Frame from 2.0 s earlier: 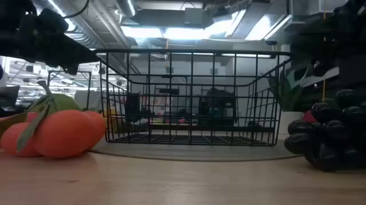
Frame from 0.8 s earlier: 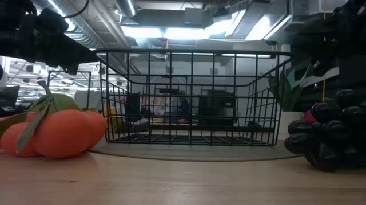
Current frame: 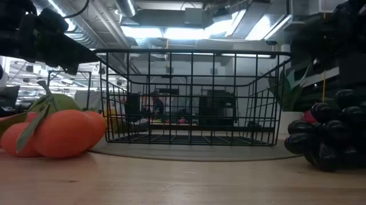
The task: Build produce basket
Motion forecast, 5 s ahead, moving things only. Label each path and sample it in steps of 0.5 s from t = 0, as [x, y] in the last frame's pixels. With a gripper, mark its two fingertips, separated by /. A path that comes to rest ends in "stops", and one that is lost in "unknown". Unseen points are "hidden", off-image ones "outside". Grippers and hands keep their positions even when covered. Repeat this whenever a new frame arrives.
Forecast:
robot's right gripper: [298, 35]/[292, 44] outside outside outside outside outside outside outside outside outside outside

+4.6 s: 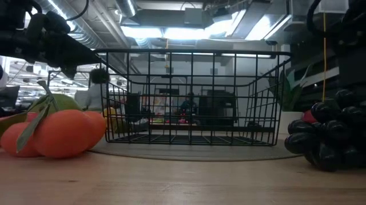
orange cluster with leaves: hidden hidden hidden hidden hidden [321, 91] [275, 53] [249, 20] [257, 7] [262, 0] hidden
robot's right gripper: outside outside outside outside outside outside [267, 39]/[267, 39] outside outside outside outside

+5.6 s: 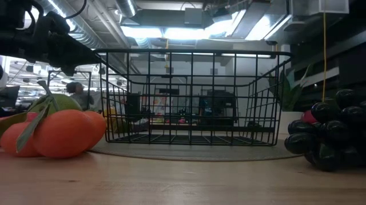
orange cluster with leaves: hidden hidden hidden hidden [225, 9] [225, 22] [234, 125] stops
robot's right gripper: outside outside outside outside outside [244, 4]/[241, 7] outside/[231, 0] outside outside [346, 81]/[345, 104] [356, 107]/[353, 125]

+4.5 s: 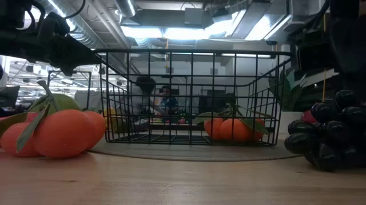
dark grape bunch: [339, 132] [339, 132] [339, 132] [339, 132] [339, 132] [339, 132] [339, 132] [331, 132] [329, 131] [288, 88] [260, 45]
robot's right gripper: [344, 85]/[344, 107] [358, 107]/[354, 125] outside outside outside outside outside outside outside [342, 76]/[342, 76] [323, 12]/[323, 12]

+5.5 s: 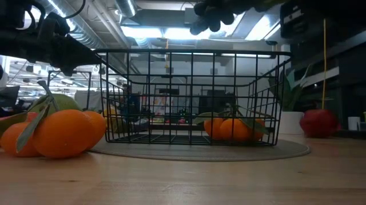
dark grape bunch: [232, 3] hidden [202, 4] [188, 7] [189, 9] [188, 7] [186, 2] [185, 1] [183, 0] [204, 76] [213, 107]

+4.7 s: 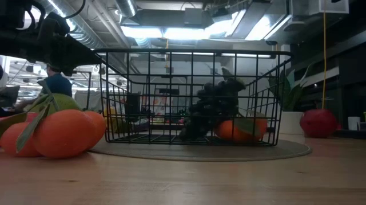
robot's left gripper: [101, 59]/[101, 57] [101, 59]/[101, 57] [100, 31]/[98, 26] [112, 37]/[113, 33] [111, 60]/[114, 58] [113, 76]/[116, 75] [112, 77]/[115, 76] [112, 88]/[116, 88] [110, 107]/[114, 107] [107, 116]/[110, 117] [110, 112]/[110, 112]
robot's right gripper: outside outside outside outside outside outside outside/[295, 0] stops

